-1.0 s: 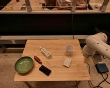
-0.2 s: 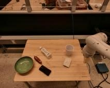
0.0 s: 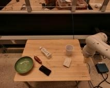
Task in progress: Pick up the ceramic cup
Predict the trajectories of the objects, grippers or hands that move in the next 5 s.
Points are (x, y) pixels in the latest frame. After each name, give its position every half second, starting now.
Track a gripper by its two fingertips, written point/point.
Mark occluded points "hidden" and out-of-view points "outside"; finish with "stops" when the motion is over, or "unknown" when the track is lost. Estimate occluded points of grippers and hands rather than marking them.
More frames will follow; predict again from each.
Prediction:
robot's right gripper: (84, 62)/(82, 52) (84, 62)/(82, 52) (81, 56)/(78, 46) (80, 52)/(75, 43) (79, 50)/(73, 42) (78, 51)/(71, 42) (76, 52)/(70, 44) (74, 53)/(68, 47) (74, 54)/(67, 48) (72, 56)/(66, 50) (70, 52)/(68, 50)

